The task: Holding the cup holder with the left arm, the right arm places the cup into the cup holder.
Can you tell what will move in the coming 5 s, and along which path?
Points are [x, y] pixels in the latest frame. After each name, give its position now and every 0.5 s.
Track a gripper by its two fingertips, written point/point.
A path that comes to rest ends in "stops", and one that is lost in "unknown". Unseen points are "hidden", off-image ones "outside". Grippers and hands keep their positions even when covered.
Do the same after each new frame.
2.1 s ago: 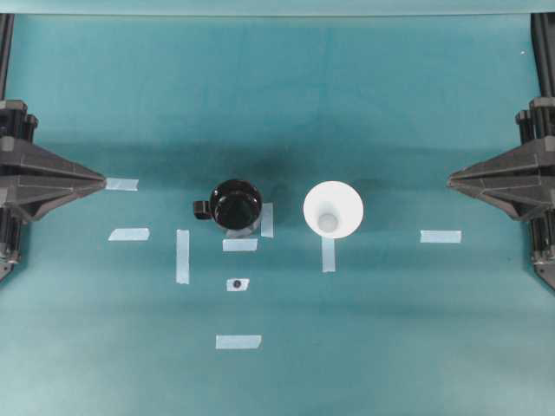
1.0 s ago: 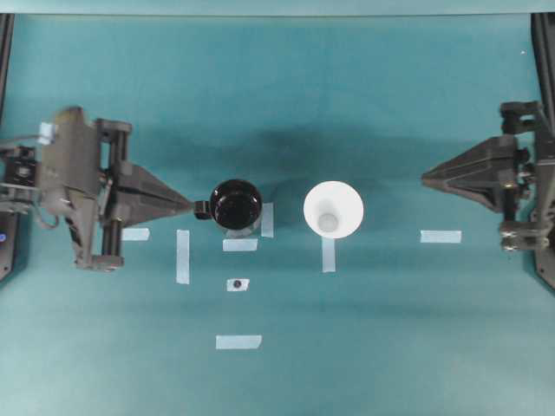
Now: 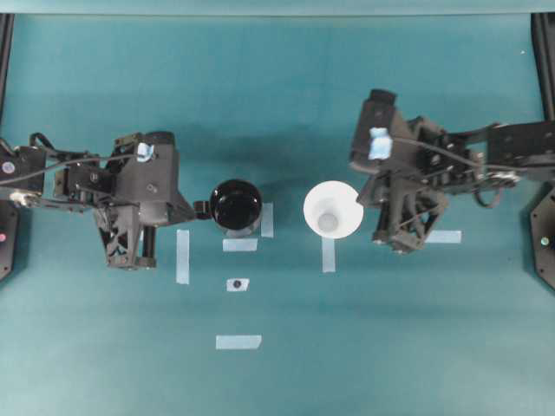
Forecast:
robot's left gripper: [198, 214]/[198, 216] [195, 214]/[195, 216] [196, 191]/[195, 217] [199, 183]/[199, 237] [205, 183]/[206, 234] [215, 180]/[217, 231] [215, 181]/[217, 231] [214, 182]/[217, 231] [215, 187]/[217, 227] [215, 199]/[215, 214] [216, 205]/[217, 219]
robot's right gripper: [362, 201]/[362, 201] [352, 195]/[354, 188] [343, 206]/[360, 158] [338, 199]/[356, 152] [340, 203]/[358, 158] [340, 204]/[358, 159] [339, 204]/[357, 159] [335, 204]/[352, 160] [335, 204]/[352, 161] [339, 190]/[343, 179] [337, 192]/[339, 187]

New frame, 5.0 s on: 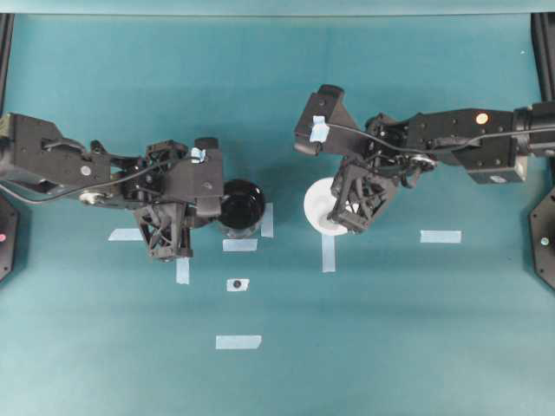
black cup holder with handle: [239, 207] [245, 207] [260, 206] [270, 205] [277, 203] [289, 203] [301, 203] [307, 204] [310, 206] stops
white paper cup: [332, 206] [337, 199] [344, 193] [351, 181] [344, 179] [336, 183] [327, 186] [323, 190] [321, 195] [320, 199] [321, 200]
robot's left gripper: [216, 205]/[216, 219] [219, 204]/[220, 218] [234, 203]/[234, 218] [244, 203]/[245, 218] [252, 200]/[253, 216] [273, 198]/[273, 214] [282, 196]/[282, 212] [285, 197]/[285, 213] [288, 198]/[288, 214] stops
robot's right gripper: [337, 192]/[339, 187] [343, 182]/[344, 180] [350, 176]/[351, 174] [355, 163]/[356, 162] [344, 159]/[345, 157] [328, 154]/[329, 152] [323, 163]/[324, 161] [324, 171]/[325, 170] [325, 176]/[326, 174] [323, 179]/[323, 177] [315, 203]/[334, 163]

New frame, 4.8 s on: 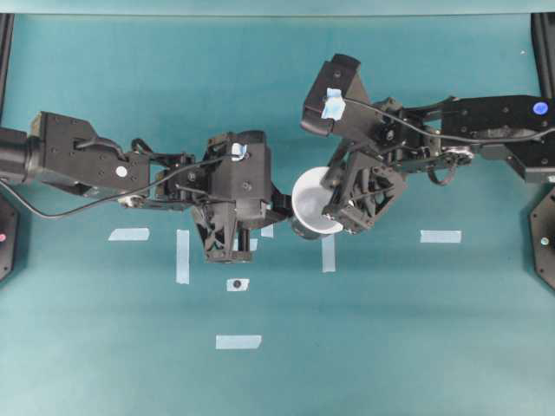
black cup holder with handle: [313, 209] [312, 209] [309, 210] [303, 212] [294, 214] [291, 215] [288, 215] [286, 215] stops
white paper cup: [322, 200] [321, 200] [318, 200] [312, 202] [305, 205] [302, 206] [299, 207] [296, 208] [291, 209] [285, 210] [285, 210]
robot's left gripper: [288, 202]/[288, 218] [288, 202]/[288, 218] [287, 203]/[286, 219] [279, 205]/[279, 221] [268, 210]/[268, 226] [269, 213]/[268, 228] [265, 211]/[265, 226] [265, 212]/[265, 227] [264, 199]/[264, 241] [264, 197]/[264, 243] [263, 195]/[263, 245]
robot's right gripper: [321, 188]/[328, 175] [314, 206]/[335, 161] [308, 201]/[329, 155] [306, 192]/[328, 146] [316, 190]/[338, 144] [318, 192]/[340, 146] [315, 191]/[337, 145] [314, 191]/[335, 145] stops

